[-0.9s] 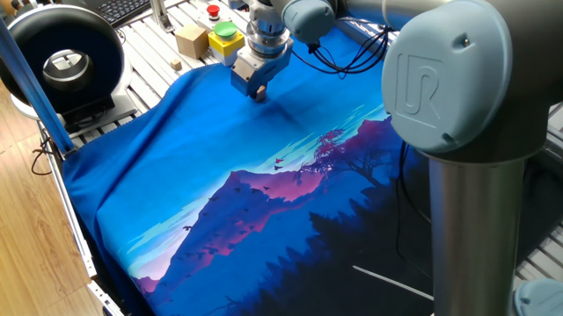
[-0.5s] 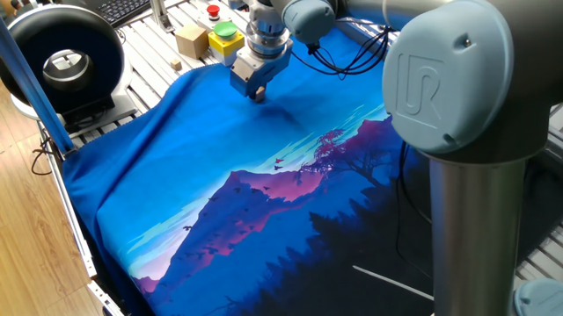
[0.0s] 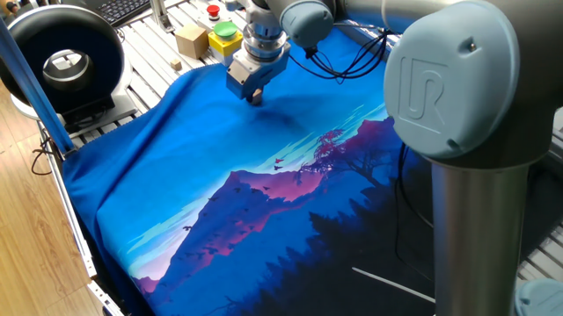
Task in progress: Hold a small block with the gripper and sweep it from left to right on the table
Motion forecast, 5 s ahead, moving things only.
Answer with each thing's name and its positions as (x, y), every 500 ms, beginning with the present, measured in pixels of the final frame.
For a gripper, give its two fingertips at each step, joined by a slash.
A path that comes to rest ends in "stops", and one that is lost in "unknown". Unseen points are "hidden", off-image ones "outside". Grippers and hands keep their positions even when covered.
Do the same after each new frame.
small wooden block: (255, 97) (252, 100) (249, 102) (244, 105) (238, 109) (232, 113) (224, 120) (217, 126) (213, 130) stops
gripper: (249, 98)/(255, 94) (247, 100)/(254, 96) (243, 102)/(250, 98) (239, 106)/(246, 102) (232, 110)/(240, 106) (227, 114)/(234, 110) (220, 119)/(228, 116) (212, 126)/(220, 122) (207, 130)/(216, 126) (203, 133)/(216, 127) (199, 134)/(216, 127)

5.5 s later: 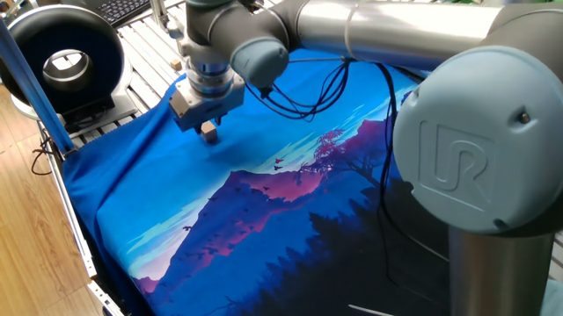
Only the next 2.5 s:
gripper: (200, 130)/(217, 122) (210, 112)/(213, 111) (224, 102)/(226, 101) (227, 93)/(229, 91) (226, 77)/(228, 76) (224, 66)/(227, 65)

